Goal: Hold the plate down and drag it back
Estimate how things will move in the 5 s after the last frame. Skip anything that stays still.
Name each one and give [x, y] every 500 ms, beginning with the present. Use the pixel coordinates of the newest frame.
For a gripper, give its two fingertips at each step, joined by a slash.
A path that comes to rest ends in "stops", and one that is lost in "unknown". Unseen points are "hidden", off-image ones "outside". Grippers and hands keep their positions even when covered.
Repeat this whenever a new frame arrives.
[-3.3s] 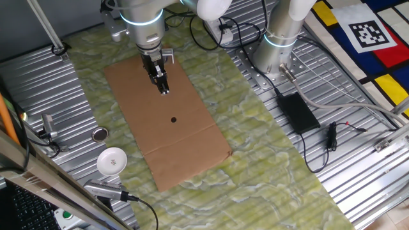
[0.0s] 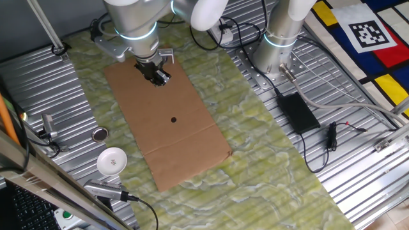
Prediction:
gripper: [159, 86]/[156, 84] [157, 85]/[157, 85] [157, 85]/[157, 85] [157, 85]/[157, 85] [155, 78]/[155, 78] [156, 66]/[156, 66] [157, 60]/[157, 60] stops

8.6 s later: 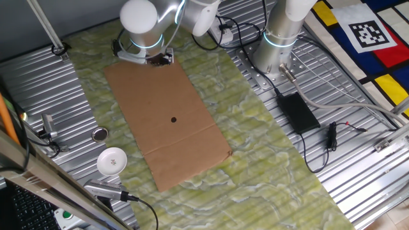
gripper: [159, 65]/[159, 65] [160, 67]/[160, 67] [161, 69]/[161, 69] [162, 72]/[162, 72] stops

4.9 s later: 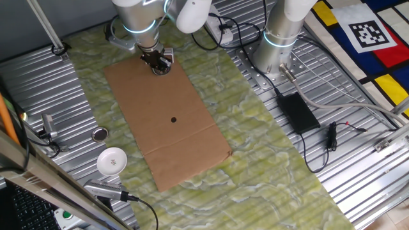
small round metal plate: [161, 67] [161, 67] [161, 69] [162, 73] [162, 73] [162, 73] [162, 73] [162, 75] [163, 77] [164, 80] [165, 83]
gripper: [161, 73]/[161, 73] [161, 73]/[161, 73] [162, 76]/[162, 76] [165, 81]/[165, 81] [166, 80]/[166, 80] [163, 75]/[163, 75] [162, 77]/[162, 77] [164, 80]/[164, 80] [166, 83]/[166, 83] [168, 86]/[168, 86] [169, 88]/[169, 88]

